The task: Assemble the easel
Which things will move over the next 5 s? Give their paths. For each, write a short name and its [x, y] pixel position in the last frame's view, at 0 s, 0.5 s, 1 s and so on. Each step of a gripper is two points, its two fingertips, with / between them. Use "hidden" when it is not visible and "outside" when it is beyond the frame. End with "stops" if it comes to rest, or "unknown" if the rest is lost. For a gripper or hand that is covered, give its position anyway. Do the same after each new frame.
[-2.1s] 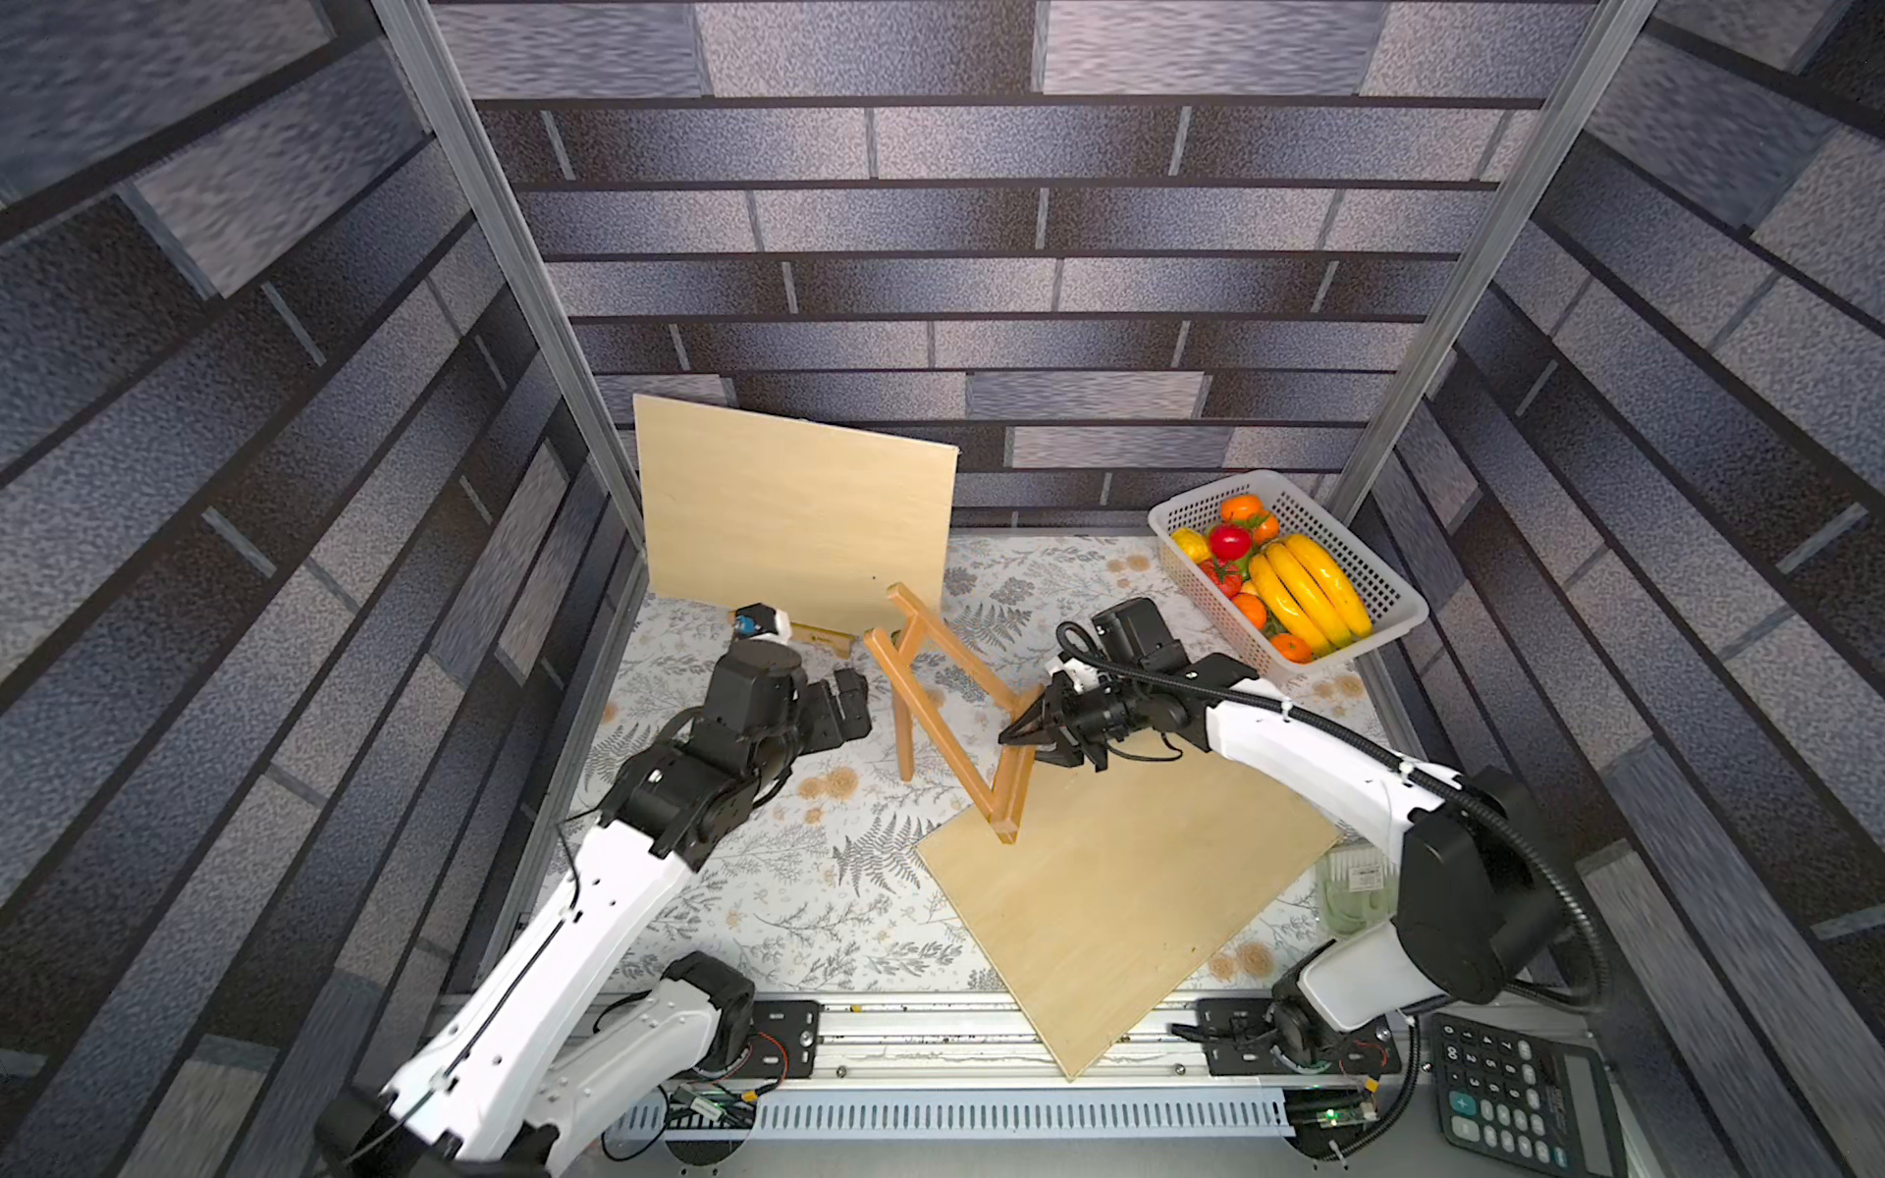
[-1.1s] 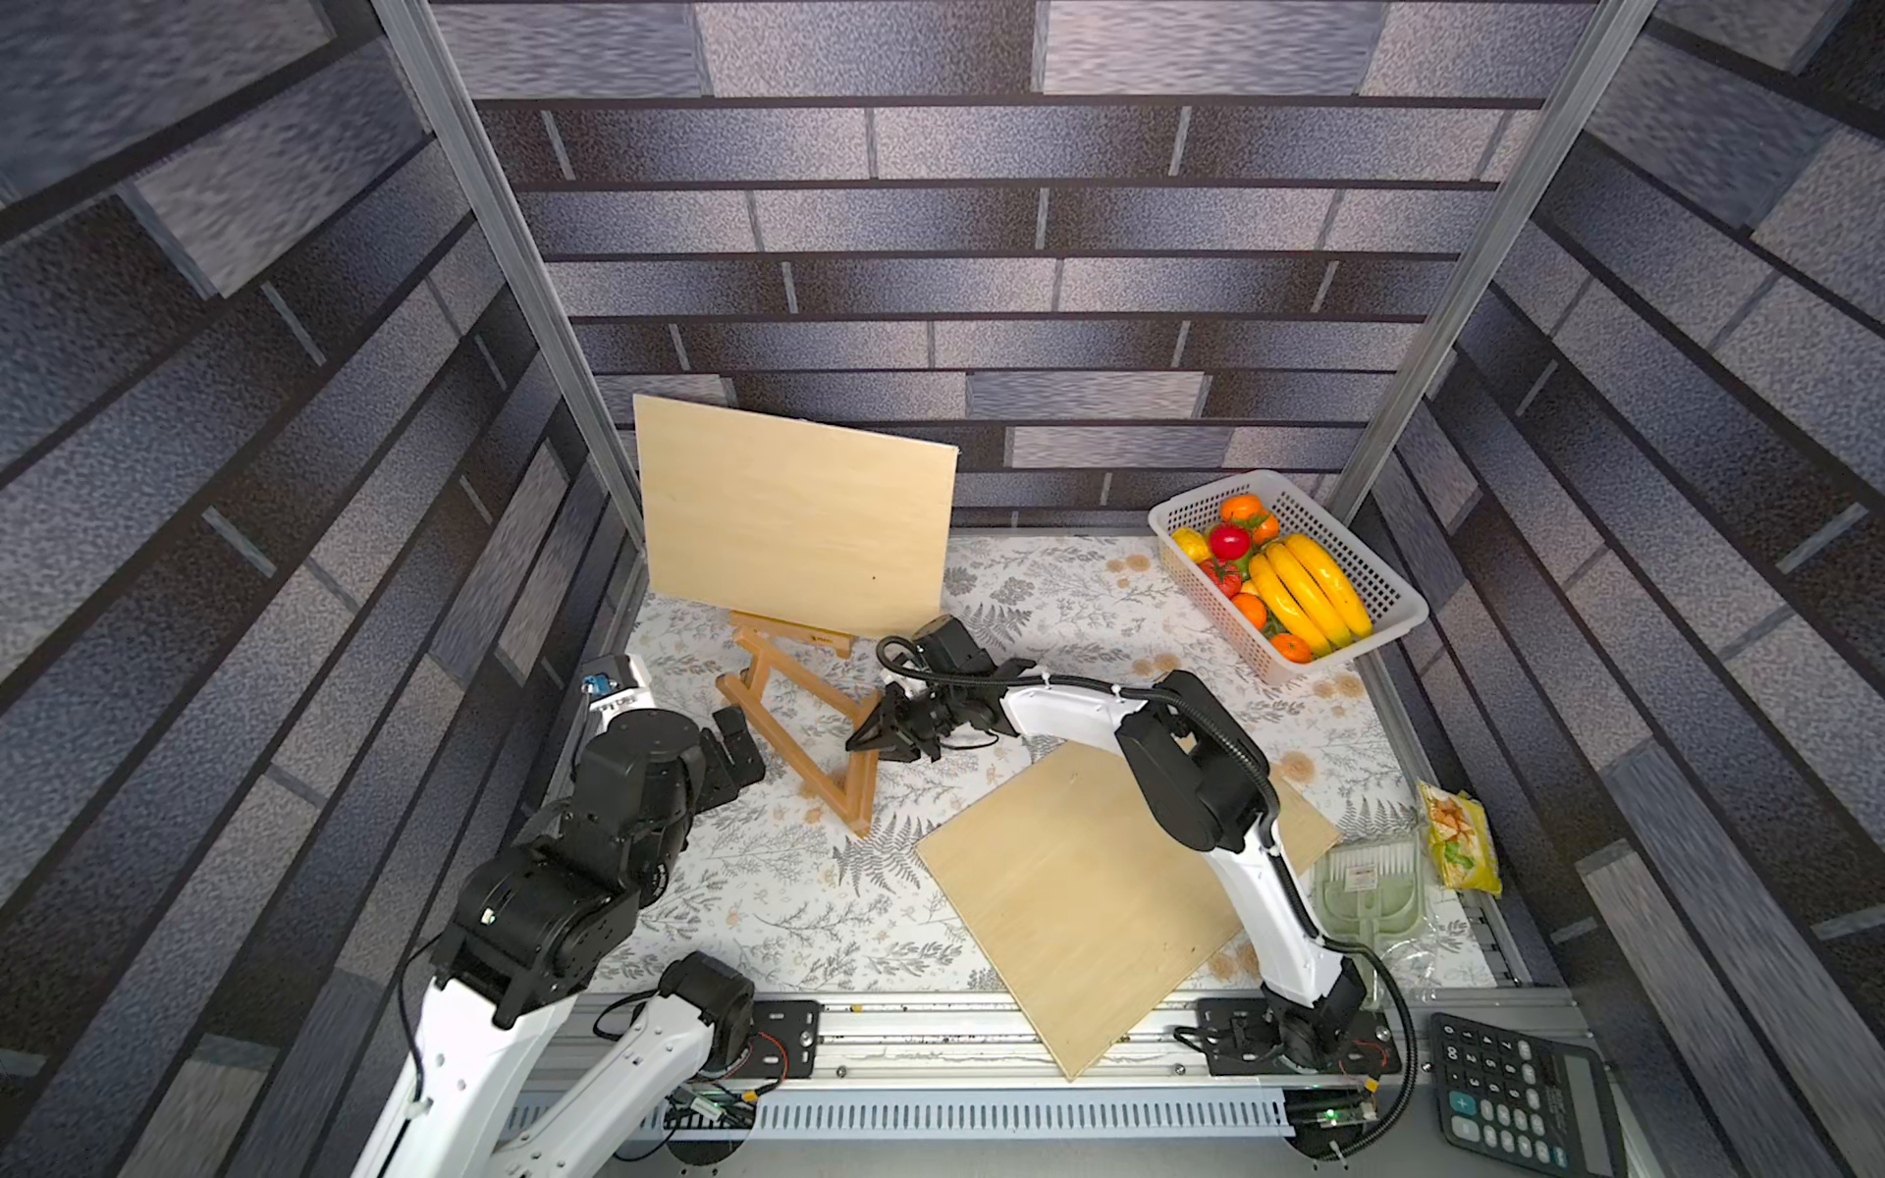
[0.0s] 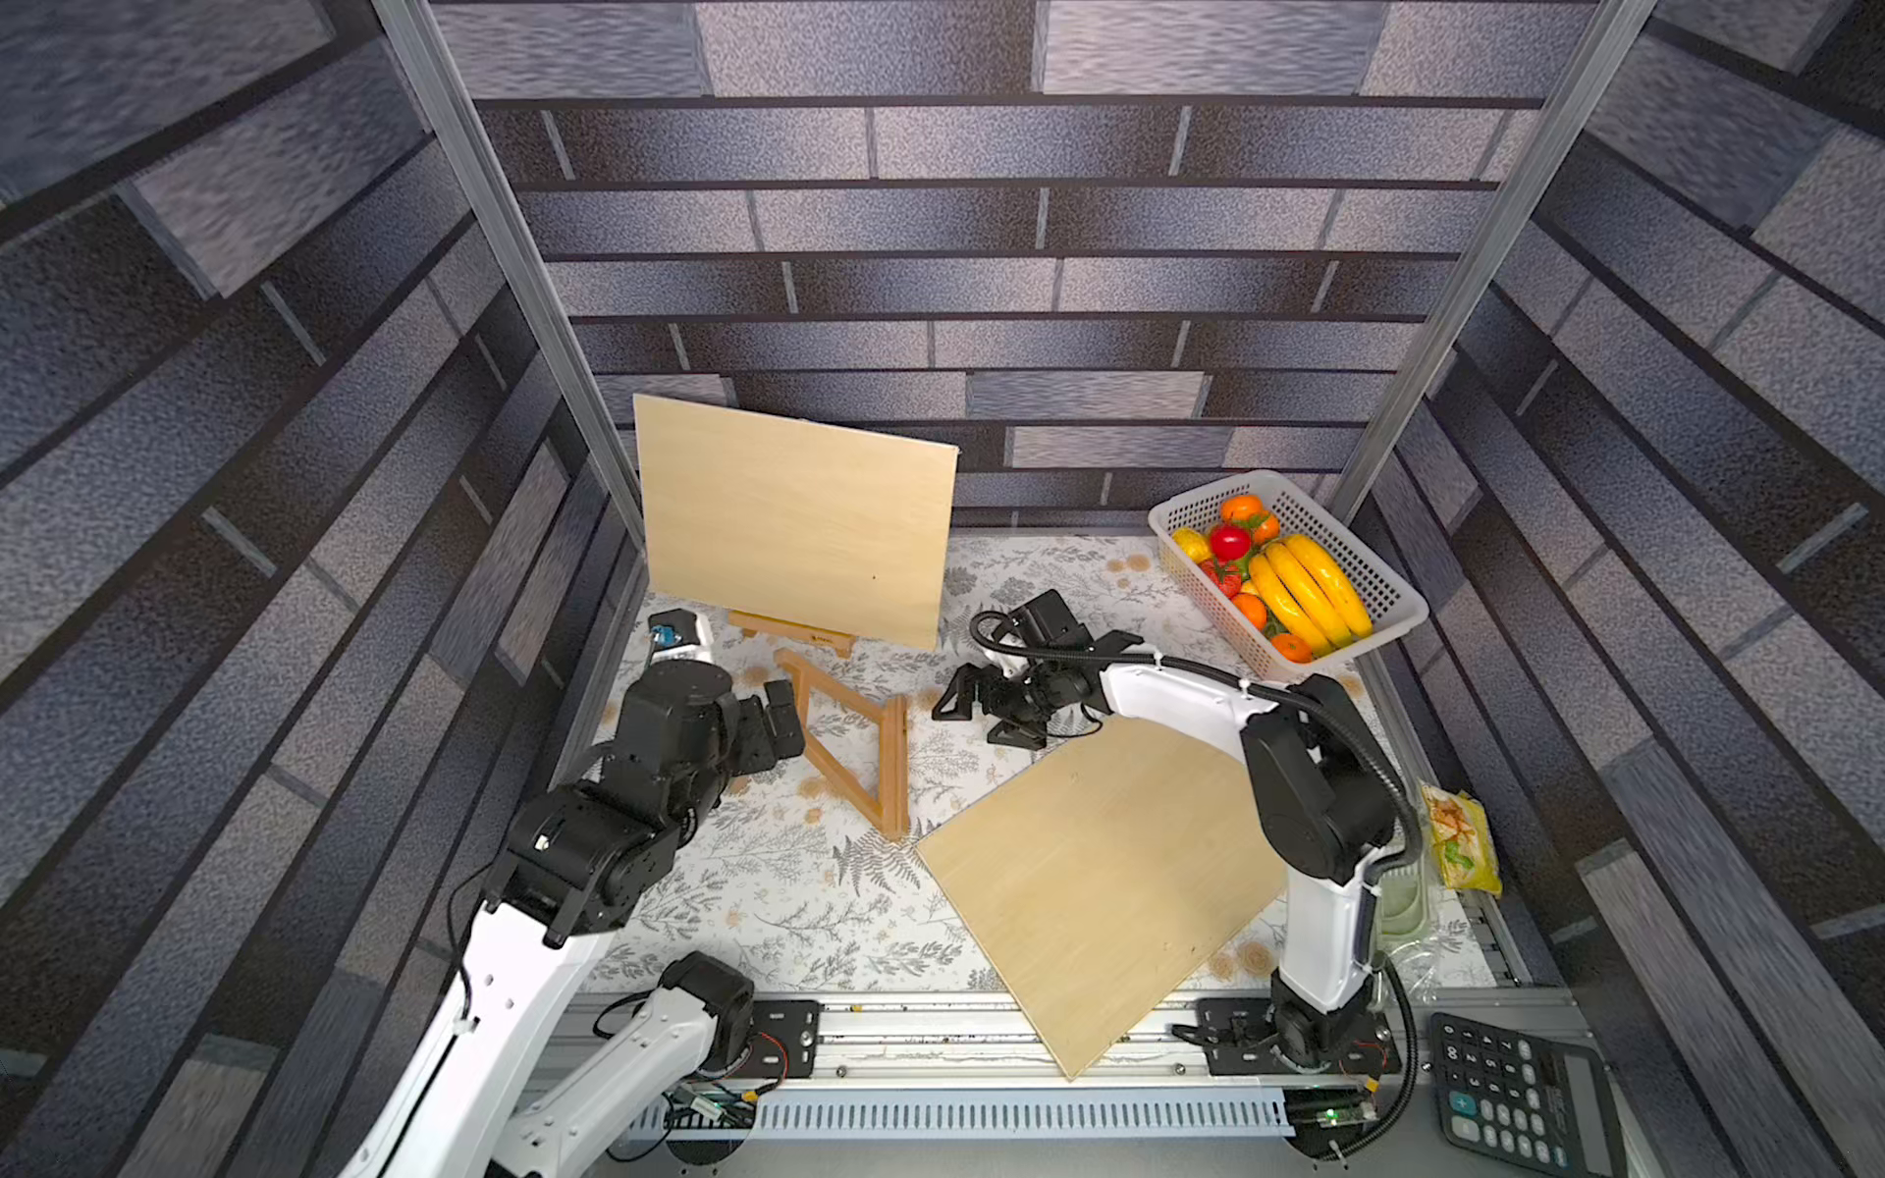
light plywood board: [1125, 866] [1125, 866] [1125, 866] [1125, 866] [1125, 866] [1123, 863] [1113, 853] [1106, 851] [1111, 843] [1123, 828] [1134, 813]
robot's left gripper: [700, 707]/[791, 689] [910, 680]/[991, 698] [977, 707]/[1048, 718] [987, 725]/[1055, 736] [988, 731]/[1053, 743] [1003, 753]/[1065, 773] [1005, 766]/[1059, 782] [1003, 767]/[1054, 780] [1002, 764]/[1037, 773] [1014, 765]/[1042, 773] [1018, 770]/[1046, 774]
robot's right gripper: [932, 718]/[985, 740] [1116, 806]/[1194, 846] [1179, 895]/[1252, 961] [1170, 897]/[1241, 963] [1164, 906]/[1235, 968] [1144, 897]/[1210, 956] [1135, 876]/[1197, 936] [1097, 933]/[1155, 996] [1076, 935]/[1120, 993] [1136, 913]/[1177, 962] [1153, 885]/[1204, 924]

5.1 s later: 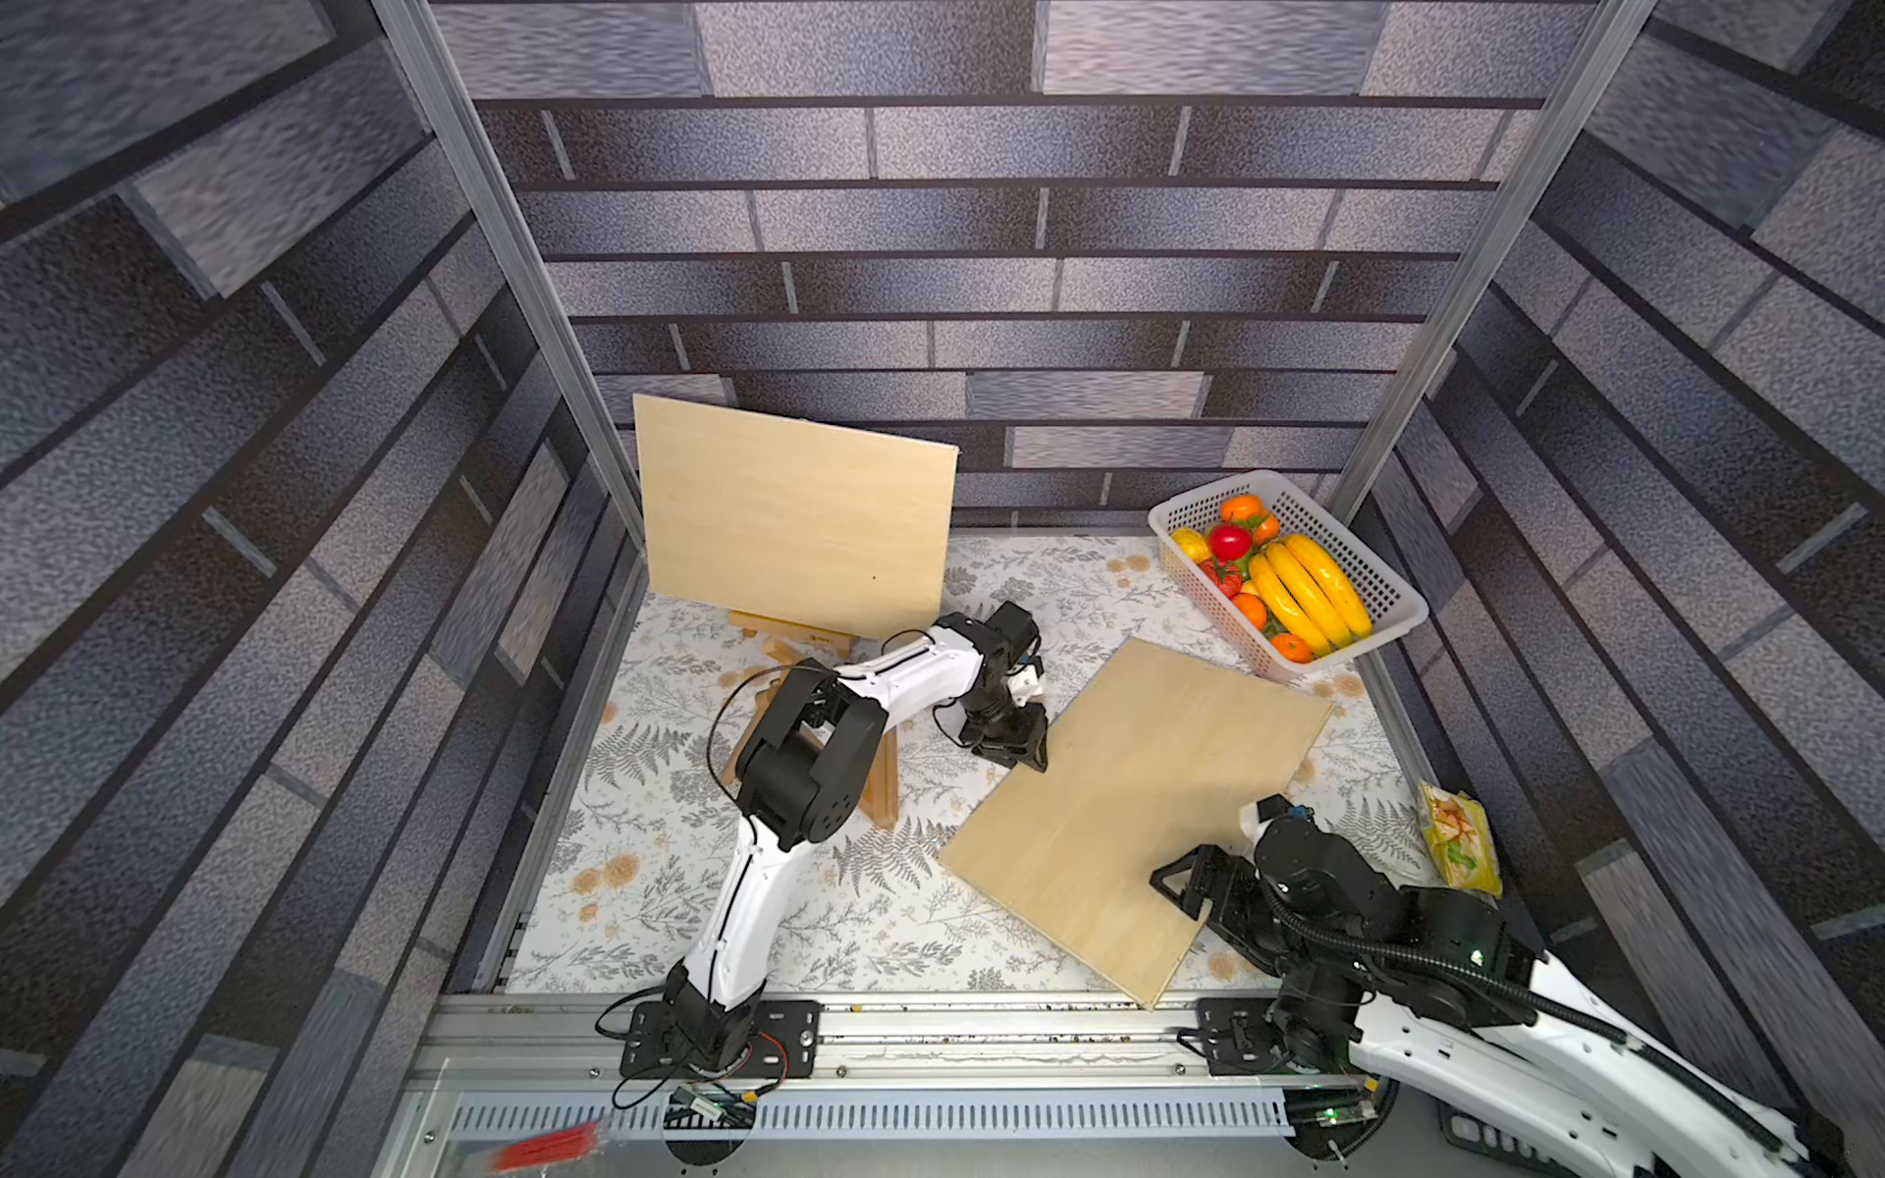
small wooden easel stand: [839, 736] [839, 736] [839, 736] [839, 736] [839, 736] [839, 736] [839, 736] [839, 736] [839, 736] [820, 738] [789, 742]
light plywood board: [1137, 810] [1129, 788] [1125, 781] [1122, 767] [1095, 790] [1066, 815] [1033, 813] [995, 769] [976, 768] [938, 773] [895, 777]
robot's left gripper: [1018, 770]/[1046, 772] [1018, 778]/[1044, 774] [1017, 788]/[1042, 781] [1015, 786]/[1042, 777] [1020, 690]/[1063, 683] [882, 663]/[930, 650] [796, 699]/[841, 674] [775, 718]/[816, 689] [745, 737]/[790, 707] [643, 789]/[726, 737] [628, 789]/[712, 733]
robot's right gripper: [1153, 877]/[1205, 915] [1127, 814]/[1179, 847] [1128, 805]/[1166, 834] [1153, 794]/[1158, 797] [1168, 799]/[1174, 801] [1136, 792]/[1142, 794] [1089, 769]/[1095, 770] [1047, 742]/[1053, 743] [1018, 747]/[1025, 747] [988, 769]/[995, 769] [920, 793]/[928, 791]

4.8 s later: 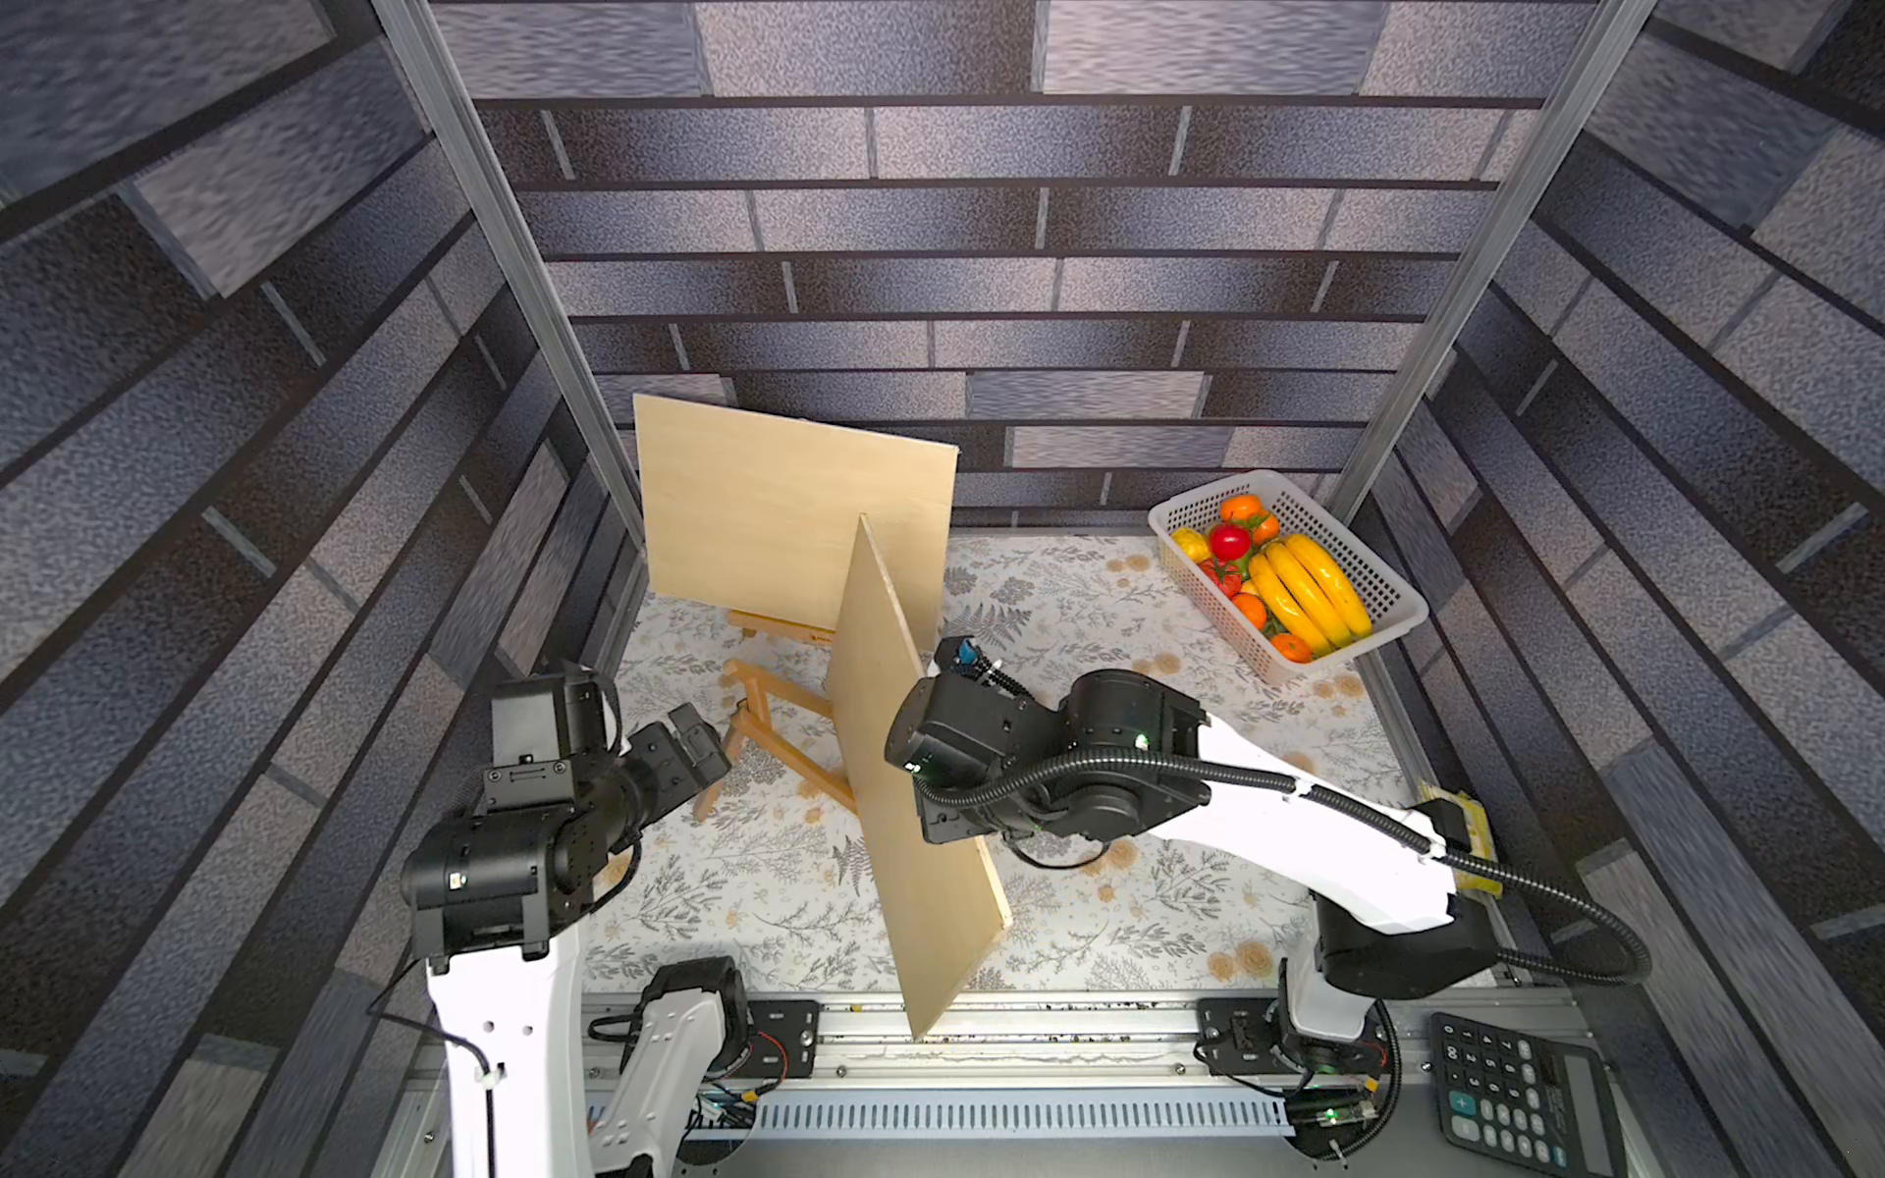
small wooden easel stand: [804, 739] [778, 745] stops
light plywood board: [910, 777] [890, 781] [877, 782] [863, 779] [868, 800] [844, 828] [819, 846] stops
robot's left gripper: [629, 792]/[714, 735] [626, 785]/[708, 726] [615, 773]/[691, 704] [623, 787]/[698, 718] [621, 789]/[697, 720] [620, 795]/[696, 725] [599, 810]/[680, 742] [620, 836]/[703, 777] [635, 823]/[714, 763] stops
robot's right gripper: [934, 789]/[941, 788] [914, 795]/[921, 793] [895, 805]/[902, 802] [886, 803]/[893, 800] [831, 788]/[870, 769] [804, 799]/[843, 779] [768, 817]/[808, 796] [744, 825]/[784, 805] [734, 831]/[785, 804] [727, 827]/[796, 792] [959, 867]/[1039, 893]

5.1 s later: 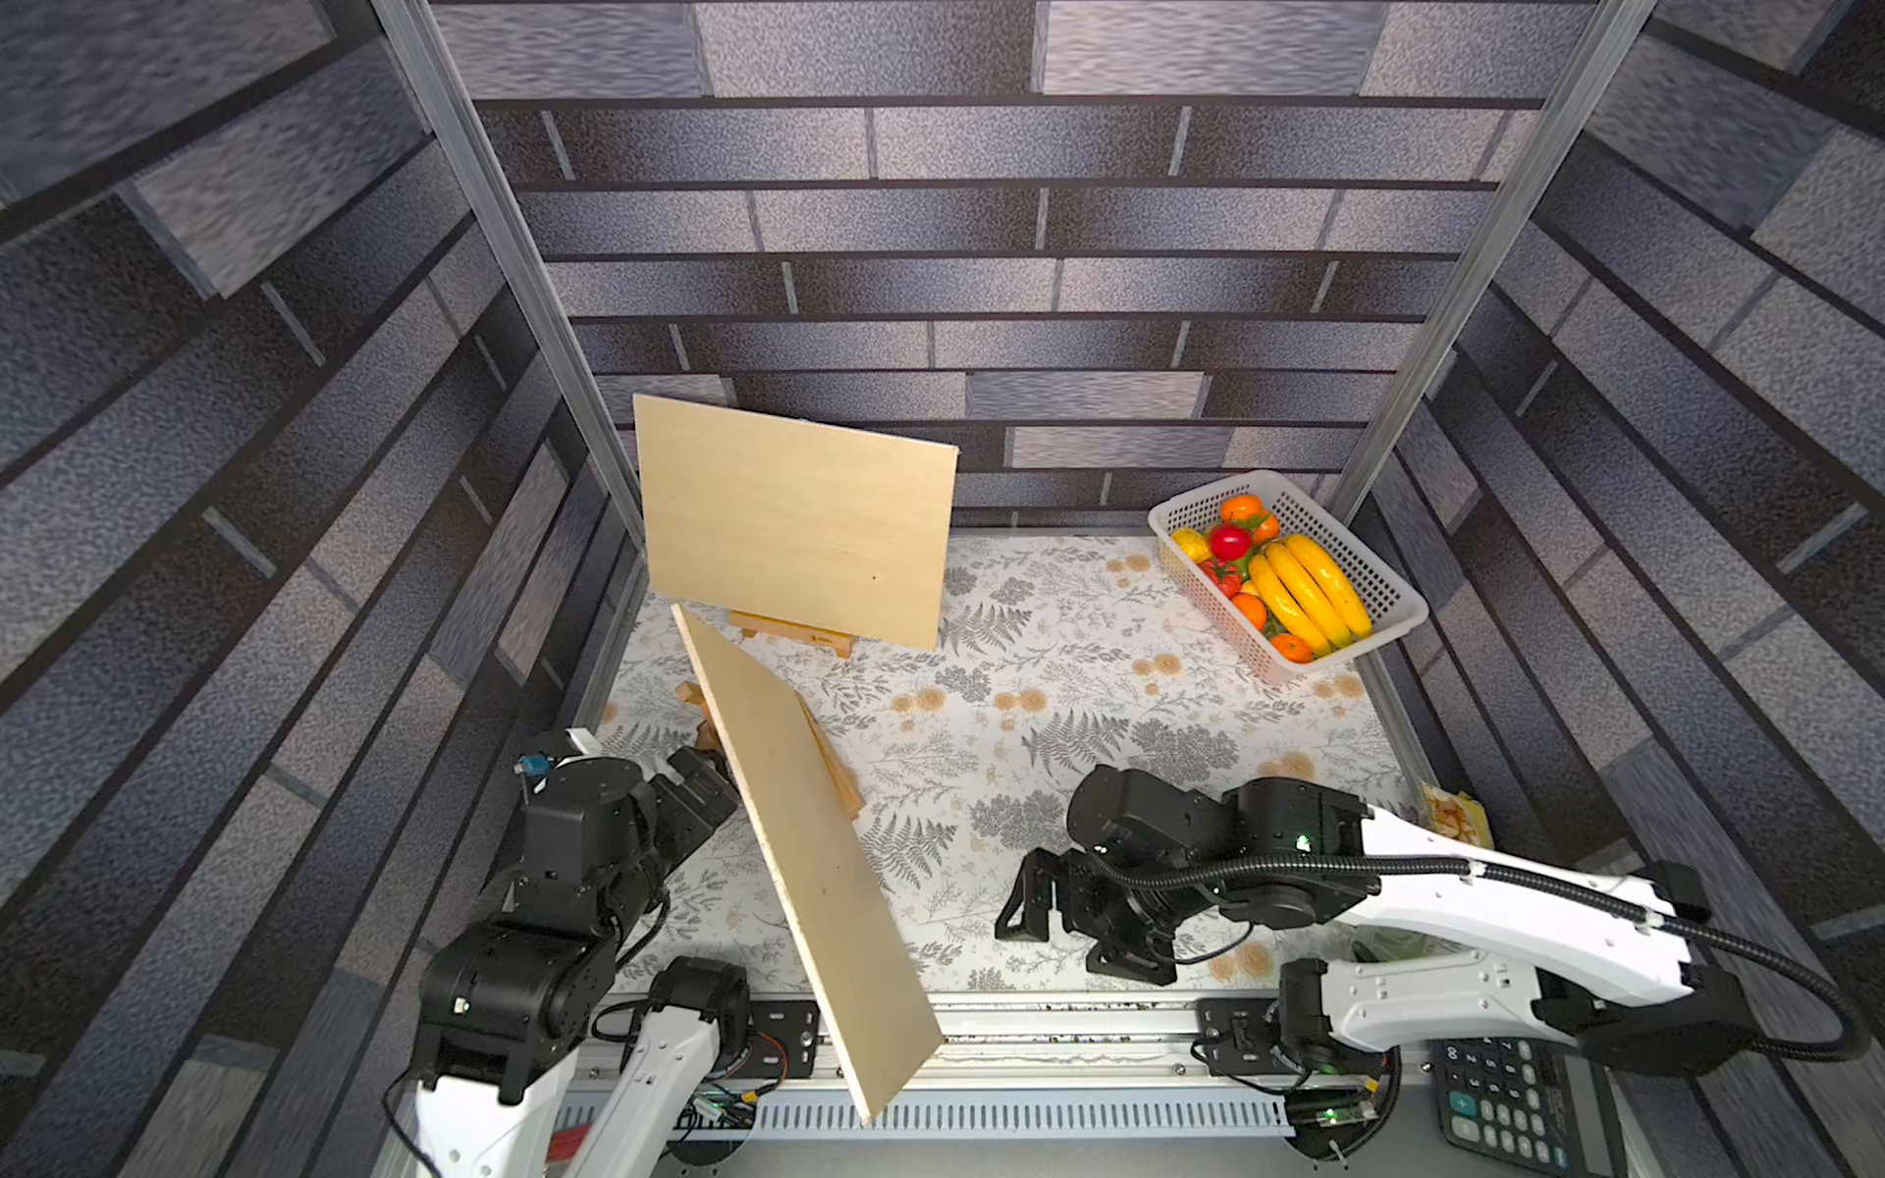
small wooden easel stand: [766, 751] [766, 751] [766, 751] [766, 751] [766, 751] [766, 743] [766, 732] [766, 718] stops
light plywood board: [810, 857] [810, 857] [813, 857] [813, 857] [813, 857] [802, 818] [789, 779] [779, 757] [769, 735] stops
robot's left gripper: [651, 820]/[721, 757] [656, 819]/[725, 755] [661, 815]/[728, 752] [663, 815]/[729, 752] [662, 816]/[729, 752] [661, 812]/[727, 747] [654, 805]/[720, 739] [640, 801]/[707, 734] [623, 805]/[696, 739] [565, 796]/[654, 729] [563, 794]/[653, 728]
robot's right gripper: [999, 935]/[1085, 965] [942, 1074]/[1035, 1070] [983, 1089]/[1039, 1019] [969, 1118]/[968, 1004] [916, 1103]/[917, 989] [893, 1052]/[898, 943] [859, 974]/[870, 872] [845, 919]/[860, 828] [847, 913]/[860, 823] [852, 905]/[867, 813] [871, 906]/[886, 813]

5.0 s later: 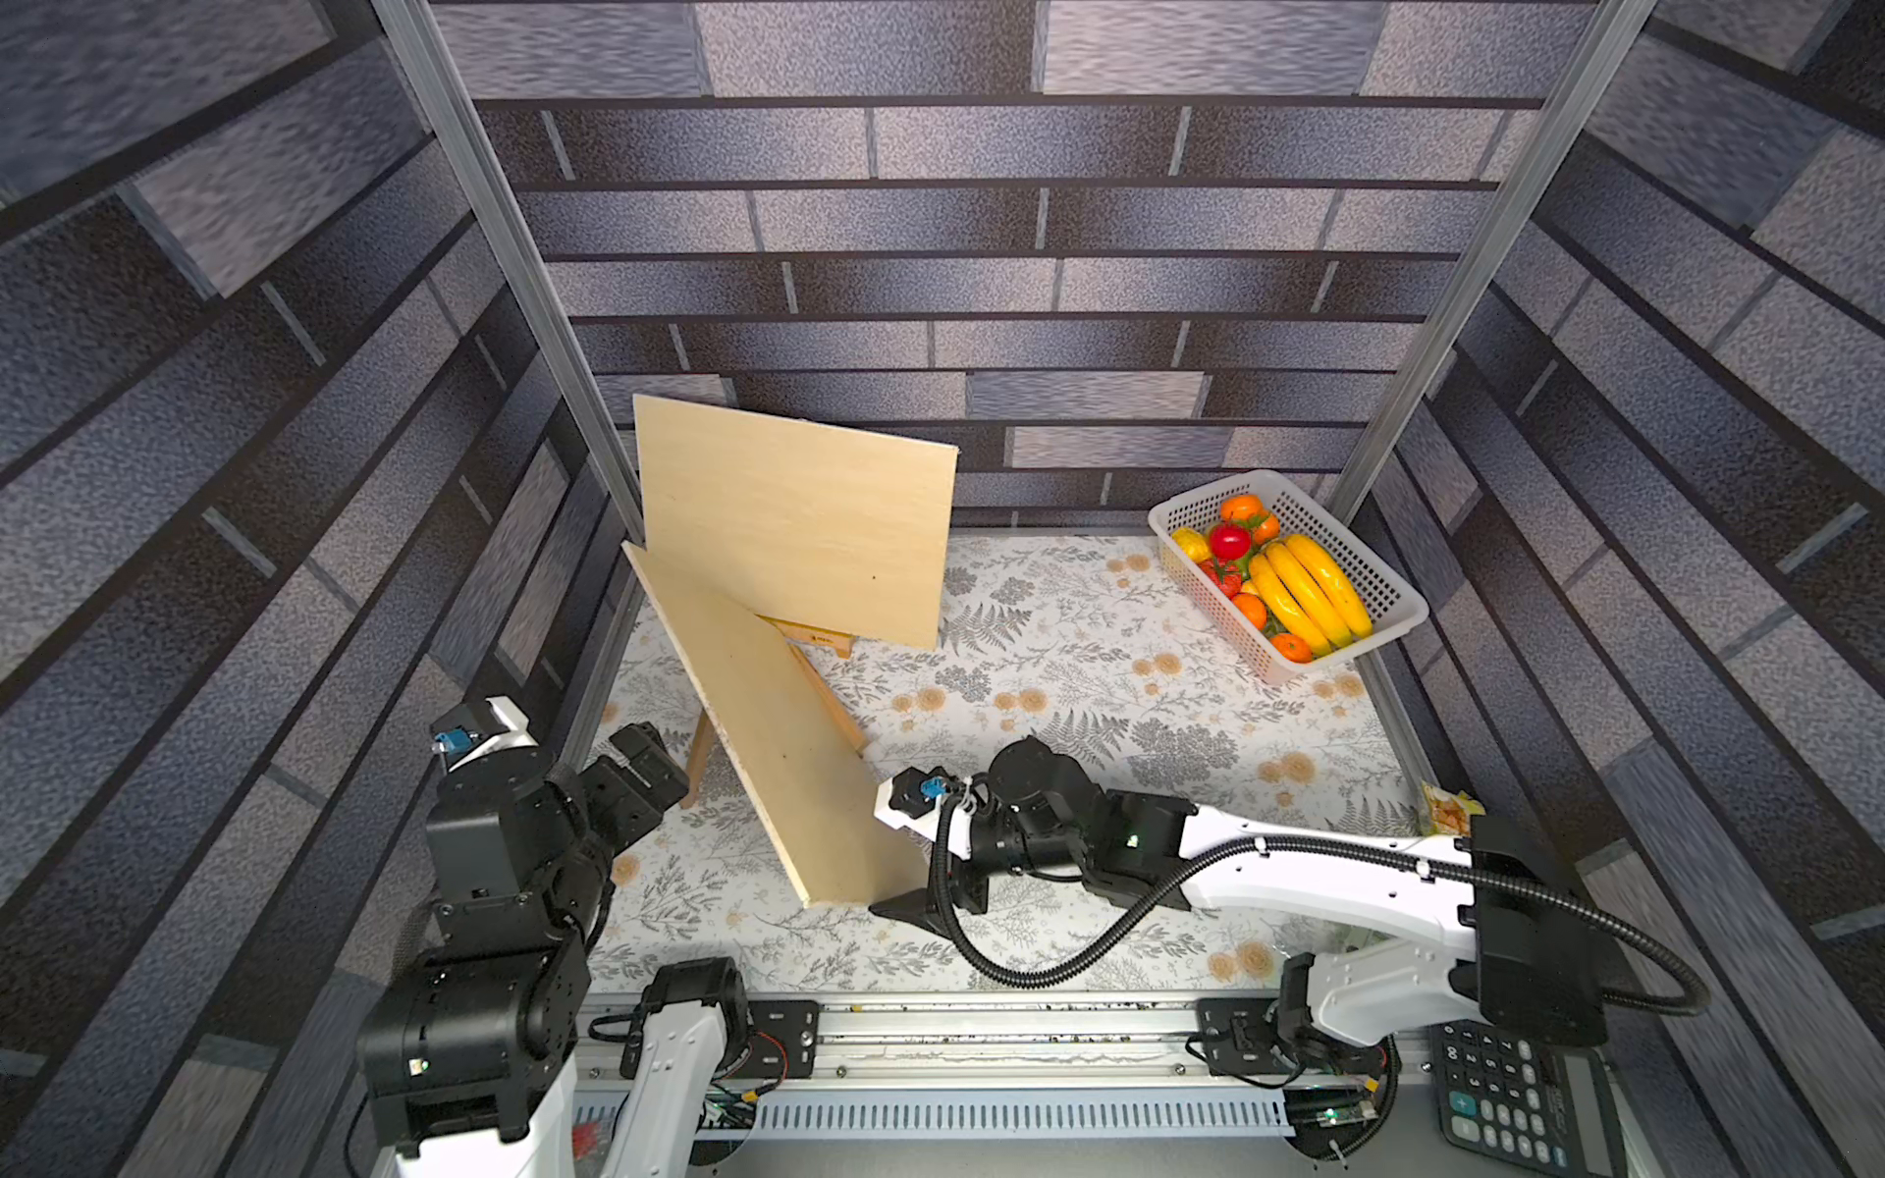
light plywood board: [775, 739] [783, 792] [783, 791] [776, 772] [761, 727] [753, 713] [745, 698] stops
robot's left gripper: [562, 793]/[652, 728] [568, 794]/[658, 730] [587, 794]/[672, 731] [585, 782]/[672, 721] [586, 778]/[674, 719] [583, 780]/[671, 721] [528, 829]/[633, 769] [595, 790]/[689, 763] [626, 745]/[705, 737] [618, 718]/[690, 720] [639, 725]/[689, 730]
robot's right gripper: [873, 906]/[888, 813] [903, 943]/[908, 844] [914, 1027]/[910, 922] [868, 960]/[876, 861] [844, 893]/[854, 801] [841, 866]/[850, 780] [832, 845]/[842, 761] stops

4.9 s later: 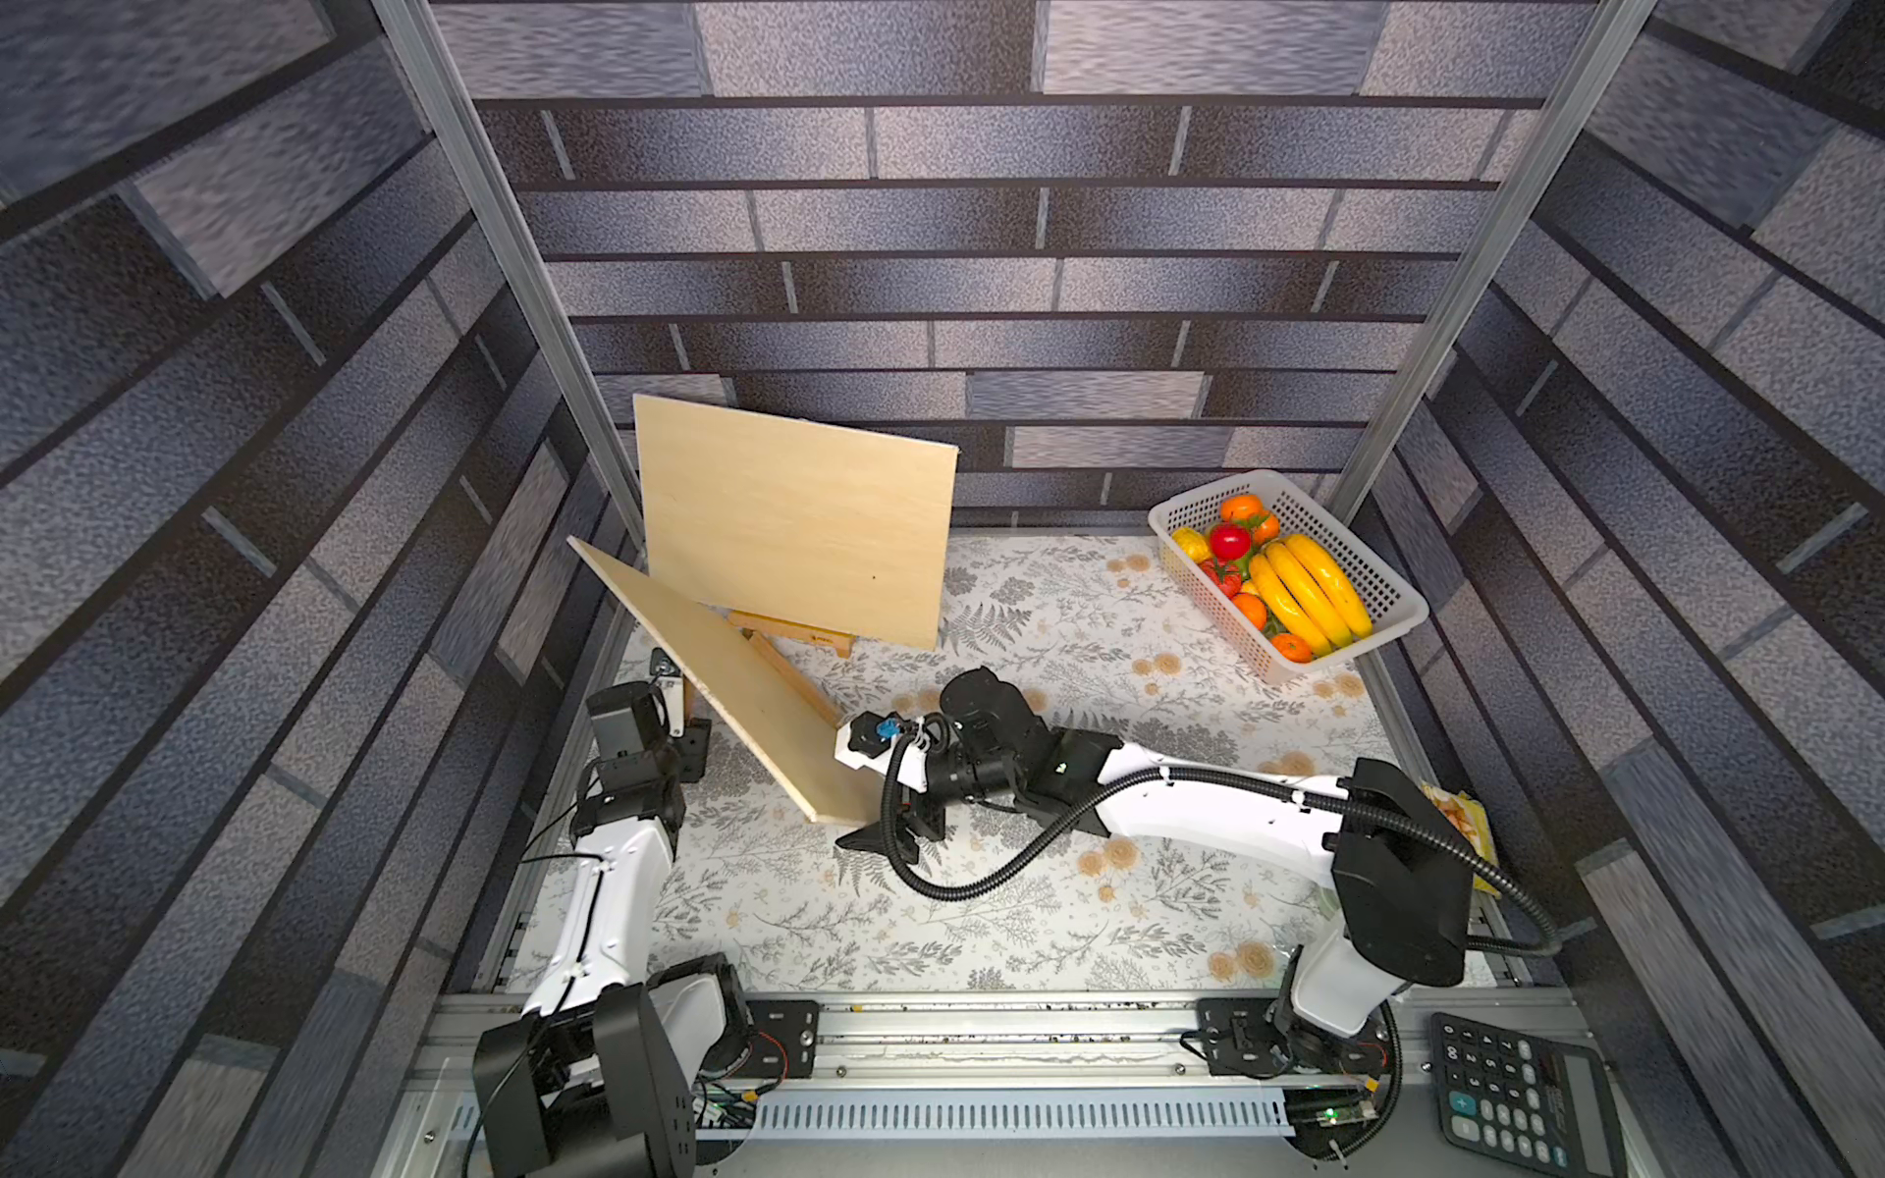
light plywood board: [742, 692] [742, 695] [737, 687] [729, 671] [730, 666] stops
robot's left gripper: [635, 722]/[690, 726] [651, 733]/[688, 736] [672, 733]/[692, 734] [669, 734]/[695, 736] [636, 740]/[711, 749] [599, 761]/[689, 761] [566, 798]/[654, 762] [668, 768]/[741, 755] [689, 747]/[755, 738] [693, 735]/[760, 729] [652, 738]/[727, 724]
robot's right gripper: [840, 839]/[849, 758] [846, 848]/[853, 767] [842, 839]/[847, 761] [816, 801]/[823, 725] [820, 796]/[831, 720] [886, 773]/[906, 693] [1075, 683]/[1138, 653] [1159, 684]/[1229, 677] stops

